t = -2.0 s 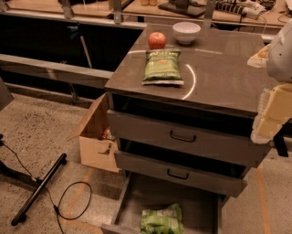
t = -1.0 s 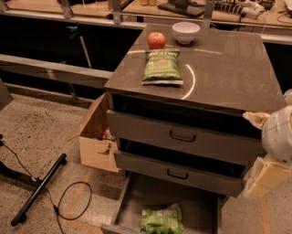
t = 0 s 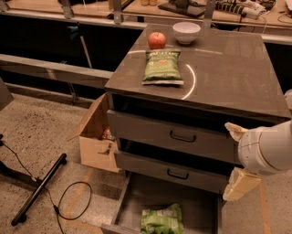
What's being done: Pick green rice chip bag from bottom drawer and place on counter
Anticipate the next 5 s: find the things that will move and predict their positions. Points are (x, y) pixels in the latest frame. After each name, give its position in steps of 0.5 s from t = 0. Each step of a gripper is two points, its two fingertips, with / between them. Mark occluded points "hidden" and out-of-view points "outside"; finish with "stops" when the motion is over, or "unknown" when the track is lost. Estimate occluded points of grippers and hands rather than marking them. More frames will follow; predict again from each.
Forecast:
robot gripper: (225, 124)/(225, 198) (213, 133)/(215, 203) (206, 145)/(206, 211) (194, 156)/(197, 219) (191, 160)/(195, 221) (191, 165)/(194, 226) (188, 181)/(192, 232) (184, 193)/(189, 232) (181, 194)/(185, 232) (177, 195)/(181, 232) (172, 194)/(177, 232)

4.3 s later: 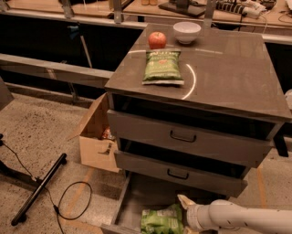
green rice chip bag: (162, 221) (162, 221) (162, 221) (162, 221) (162, 221) (162, 221) (161, 221) (161, 220) (166, 217) (174, 213) (182, 210)
robot gripper: (178, 195)/(182, 232) (174, 194)/(179, 232) (169, 193)/(175, 232) (166, 194)/(172, 232) (163, 197)/(169, 232) (160, 201)/(166, 232) (157, 206)/(162, 232) (157, 210)/(160, 230) (164, 208)/(165, 225) (172, 204)/(173, 221) (180, 201)/(181, 217)

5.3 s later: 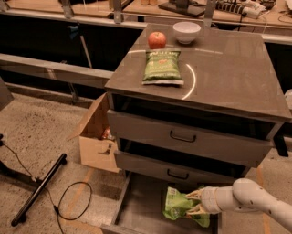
green rice chip bag: (186, 205) (189, 201) (188, 204) (194, 201) (201, 188) (210, 170) (218, 152) (222, 146) (230, 126) (235, 105) (229, 83)
robot gripper: (185, 197)/(187, 213) (189, 191)/(190, 208) (188, 194)/(189, 211) (195, 190)/(196, 208) (203, 176)/(204, 195) (212, 157)/(213, 176) (221, 138)/(222, 158) (225, 131)/(225, 151) (235, 110)/(234, 131) (240, 89)/(238, 110) (234, 68)/(232, 87)

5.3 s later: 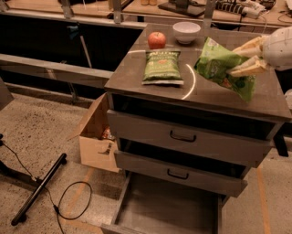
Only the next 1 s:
green rice chip bag: (225, 68) (218, 67) (213, 76)
robot gripper: (230, 54)/(227, 72) (222, 51)/(219, 69) (215, 51)/(211, 72)

